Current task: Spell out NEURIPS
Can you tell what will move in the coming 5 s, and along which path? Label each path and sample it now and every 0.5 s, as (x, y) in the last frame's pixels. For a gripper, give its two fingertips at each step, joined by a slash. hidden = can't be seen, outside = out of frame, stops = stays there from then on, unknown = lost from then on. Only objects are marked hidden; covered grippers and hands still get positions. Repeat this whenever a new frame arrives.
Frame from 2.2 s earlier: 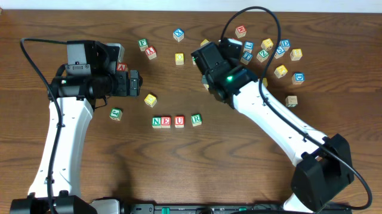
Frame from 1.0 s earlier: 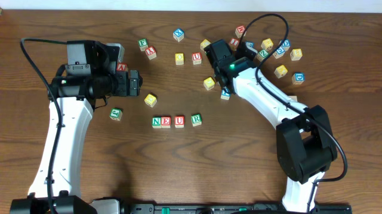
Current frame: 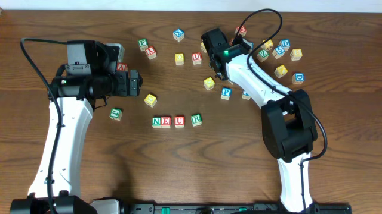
robot's right gripper: (223, 61)/(237, 72) (225, 67)/(239, 77) (228, 68)/(241, 80) (229, 72)/(240, 83) (230, 74)/(238, 80) (232, 74)/(237, 79) (233, 75)/(236, 78) (232, 75)/(236, 78) (228, 59)/(232, 61) (215, 59)/(220, 59) (217, 54)/(223, 54)

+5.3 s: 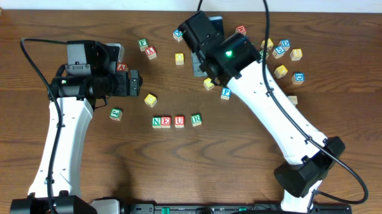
robot's right gripper: (209, 60)/(216, 60) (210, 82)/(216, 81) (211, 103)/(217, 102) (213, 113)/(218, 112) (213, 116)/(218, 115) (211, 117)/(216, 117) (209, 116)/(214, 115) (210, 116)/(215, 115) (205, 115)/(210, 114) (203, 116)/(208, 116) (198, 120)/(203, 119)

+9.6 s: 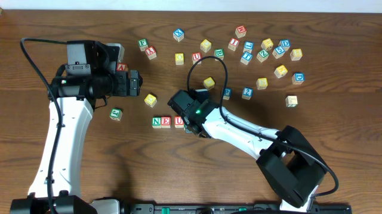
robot's right gripper: (199, 122)/(204, 121) (199, 122)/(204, 122) (198, 122)/(204, 122) (196, 123)/(207, 122) (196, 123)/(206, 122) (198, 121)/(208, 121) (197, 120)/(207, 119) (199, 106)/(210, 105) (212, 91)/(226, 91) (219, 86)/(233, 88) (219, 86)/(233, 88)

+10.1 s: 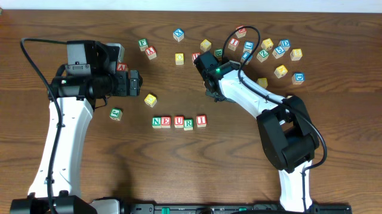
robot's right gripper: (224, 92)/(230, 93) (224, 92)/(230, 93) (221, 79)/(229, 79) (224, 81)/(230, 81) (219, 113)/(224, 113) (214, 120)/(220, 120) (216, 116)/(222, 115) (213, 115)/(219, 115) (210, 119)/(217, 118) stops

